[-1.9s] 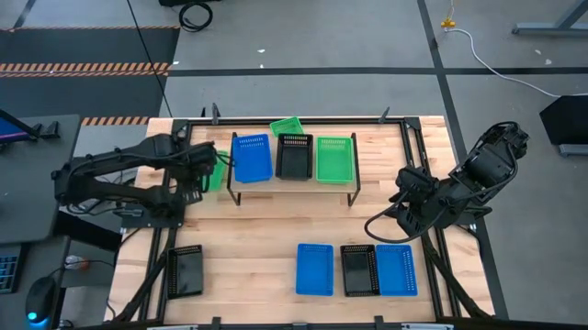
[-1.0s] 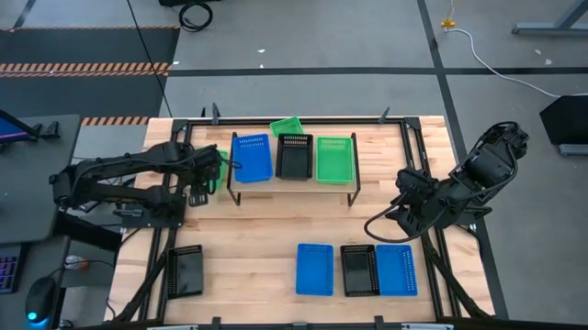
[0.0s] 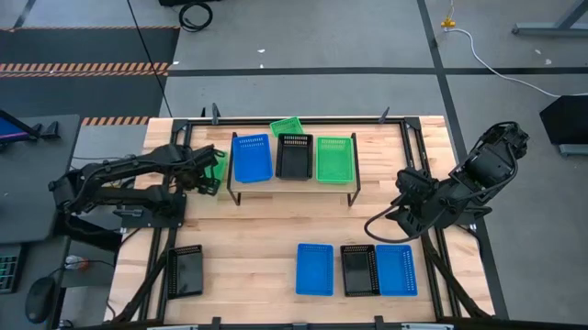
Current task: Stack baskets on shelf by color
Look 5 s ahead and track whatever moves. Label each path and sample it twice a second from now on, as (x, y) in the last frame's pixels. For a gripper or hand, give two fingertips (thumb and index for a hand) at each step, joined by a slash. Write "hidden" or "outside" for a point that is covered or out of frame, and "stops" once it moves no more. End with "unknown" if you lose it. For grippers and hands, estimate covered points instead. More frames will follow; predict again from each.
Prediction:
green plastic basket: (209, 170) (209, 170) (209, 170) (209, 170) (213, 166) (206, 125) (214, 101) (240, 96) (259, 99) (275, 104) (292, 110)
robot's left gripper: (194, 188)/(205, 191) (193, 172)/(204, 175) (187, 164)/(198, 166) (192, 168)/(201, 170) (199, 161)/(200, 161) (191, 121)/(192, 121) (198, 102)/(199, 102) (224, 96)/(225, 96) (243, 97)/(244, 98) (263, 108)/(264, 108) (272, 107)/(273, 107)
robot's right gripper: (387, 217)/(392, 205) (387, 217)/(392, 205) (386, 217)/(391, 206) (387, 220)/(393, 209) (386, 221)/(392, 210) (384, 217)/(389, 205) (367, 177)/(376, 169) (320, 149)/(331, 143) (301, 140)/(312, 135) (309, 125)/(320, 120) (303, 116)/(316, 111)

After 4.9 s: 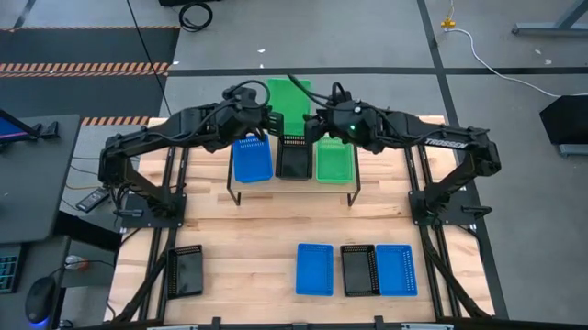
green plastic basket: (288, 107) (307, 120) (326, 132) (337, 146) (338, 153) (337, 157) (337, 158) (337, 157) (337, 157) (334, 158) (333, 159)
robot's left gripper: (270, 106)/(271, 107) (273, 109)/(278, 111) (263, 104)/(272, 109) (262, 110)/(269, 119) (268, 133)/(273, 143) (269, 143)/(273, 154) stops
robot's right gripper: (304, 117)/(317, 112) (310, 118)/(314, 116) (335, 136)/(336, 135) (354, 151)/(354, 151) (351, 157)/(351, 157) (350, 156)/(353, 156) (348, 154)/(356, 155) (352, 155)/(353, 155) (352, 155)/(352, 155) (349, 155)/(350, 155) (349, 161)/(352, 161)

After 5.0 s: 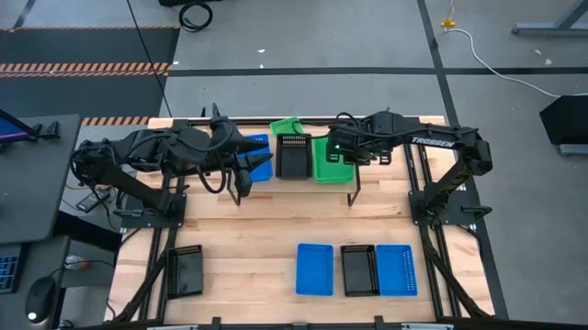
blue plastic basket: (314, 270) (314, 270) (314, 270) (314, 270) (314, 270) (314, 270) (314, 270) (314, 270) (315, 266) (314, 252) (295, 223)
robot's left gripper: (268, 144)/(273, 154) (268, 145)/(272, 154) (281, 174)/(285, 185) (306, 219)/(307, 230) (312, 254)/(312, 266) (319, 285)/(318, 299) (316, 285)/(315, 300) (312, 285)/(311, 301) (308, 288)/(308, 290) (309, 279)/(309, 279) (287, 249)/(287, 249)
robot's right gripper: (349, 161)/(352, 161) (354, 161)/(362, 161) (348, 171)/(355, 166) (372, 215)/(374, 207) (397, 237)/(398, 227) (401, 248)/(402, 238) (404, 259)/(405, 248) (399, 261)/(400, 249) (401, 261)/(401, 250) (401, 261)/(402, 250) (394, 257)/(396, 246)

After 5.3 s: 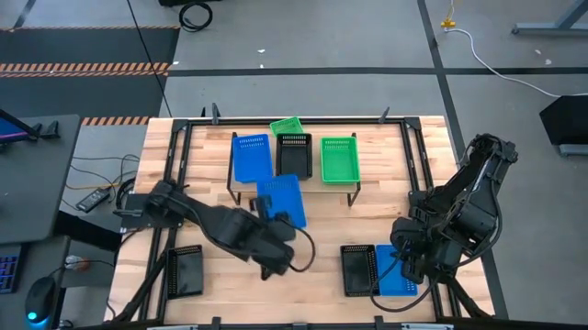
blue plastic basket: (281, 203) (262, 171) (254, 158) stops
black plastic basket: (360, 270) (360, 270) (360, 270) (360, 270) (360, 270) (360, 270) (360, 270) (360, 270) (360, 270) (352, 261) (320, 214)
robot's left gripper: (280, 230)/(280, 230) (271, 193)/(272, 194) (246, 180)/(246, 180) (253, 178)/(253, 179) (252, 173)/(253, 179) (257, 175)/(262, 185) (271, 201)/(277, 209) (268, 228)/(272, 236) (261, 243)/(265, 251) (260, 241)/(264, 250) (263, 218)/(268, 225)
robot's right gripper: (391, 255)/(393, 244) (390, 253)/(392, 242) (388, 249)/(390, 239) (388, 249)/(391, 239) (389, 242)/(392, 232) (387, 251)/(389, 239) (388, 288)/(386, 267) (369, 313)/(368, 295) (362, 304)/(361, 291) (358, 286)/(358, 286) (327, 242)/(327, 242)

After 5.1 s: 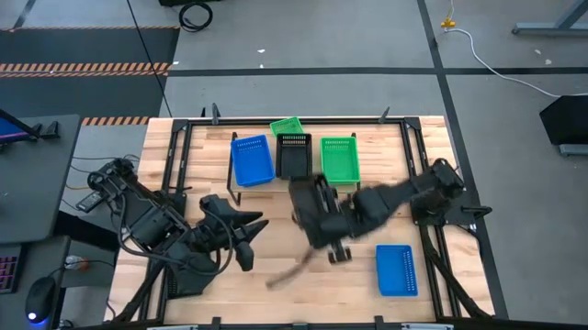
black plastic basket: (313, 204) (300, 161) (294, 147) (295, 152) (297, 157) stops
robot's left gripper: (263, 214)/(268, 221) (263, 208)/(268, 215) (263, 206)/(269, 213) (252, 190)/(257, 197) (249, 188)/(253, 196) (244, 197)/(248, 206) (242, 198)/(246, 207) (236, 181)/(240, 190) (215, 120)/(222, 124) (206, 97)/(214, 99) (198, 91)/(206, 93)
robot's right gripper: (320, 229)/(319, 229) (295, 175)/(295, 174) (293, 172)/(293, 171) (295, 173)/(296, 171) (298, 178)/(299, 174) (309, 189)/(311, 181) (310, 193)/(314, 186) (302, 174)/(306, 168) (308, 120)/(312, 115) (309, 105)/(315, 104) (299, 113)/(305, 112)

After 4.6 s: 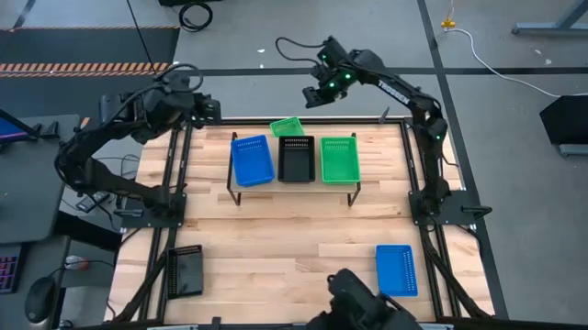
green plastic basket: (289, 136) (289, 136) (289, 136) (289, 136) (291, 136) (293, 130) (290, 104) (302, 97) (324, 108) (331, 127) (337, 143)
human hand: outside (321, 324)/(341, 318) (315, 315)/(334, 310) (313, 315)/(332, 310) (313, 315)/(332, 310) (318, 310)/(337, 305) (321, 302)/(343, 296) outside outside outside outside
robot's left gripper: (204, 95)/(212, 97) (198, 91)/(206, 92) (205, 93)/(213, 95) (208, 97)/(216, 98) (208, 97)/(216, 99) (208, 97)/(216, 99) (209, 98)/(217, 100) (209, 98)/(217, 100) (207, 95)/(214, 98) (223, 80)/(231, 84) (239, 79)/(245, 85)
robot's right gripper: (306, 108)/(312, 107) (299, 116)/(304, 115) (297, 121)/(303, 120) (297, 123)/(303, 122) (297, 126)/(303, 125) (298, 124)/(299, 124) (290, 89)/(291, 89) (303, 83)/(303, 83) (327, 97)/(328, 97) (338, 115)/(339, 115) (351, 128)/(351, 128)

